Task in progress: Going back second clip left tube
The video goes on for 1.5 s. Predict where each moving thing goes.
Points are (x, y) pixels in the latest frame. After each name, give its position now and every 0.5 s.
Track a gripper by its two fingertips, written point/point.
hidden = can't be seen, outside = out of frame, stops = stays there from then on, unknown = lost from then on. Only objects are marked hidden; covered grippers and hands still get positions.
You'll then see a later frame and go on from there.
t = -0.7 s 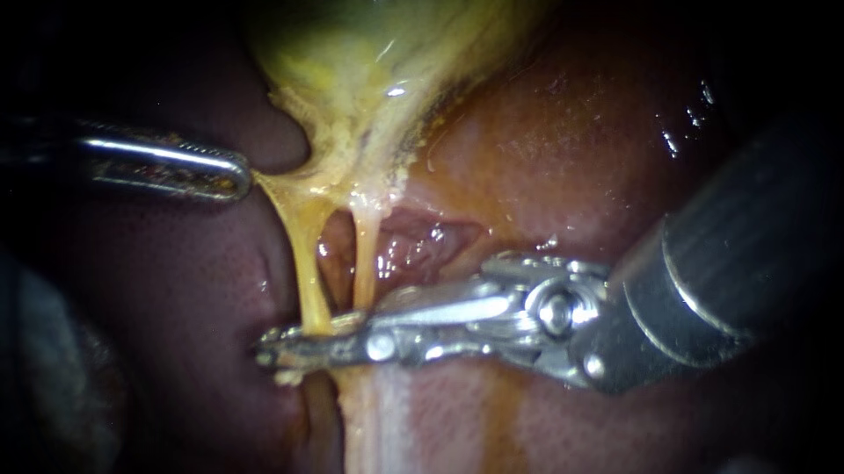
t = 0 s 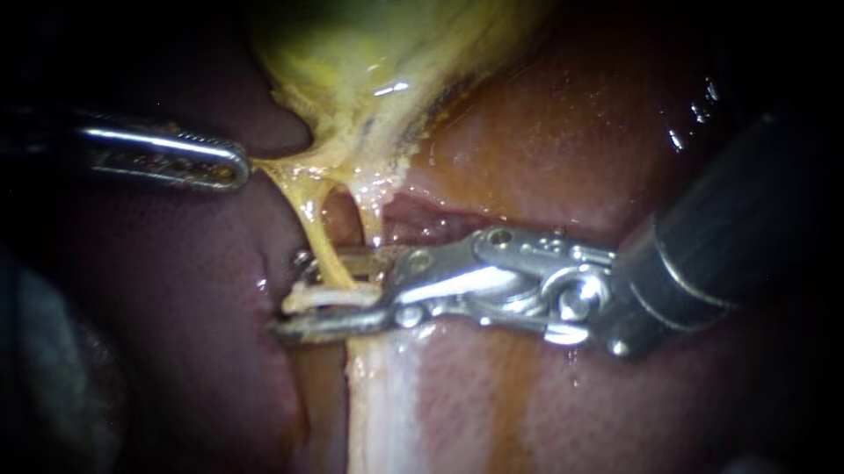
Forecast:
right gripper: (295, 262)/(274, 329) (371, 234)/(356, 323) (493, 237)/(500, 330) (527, 230)/(531, 324)

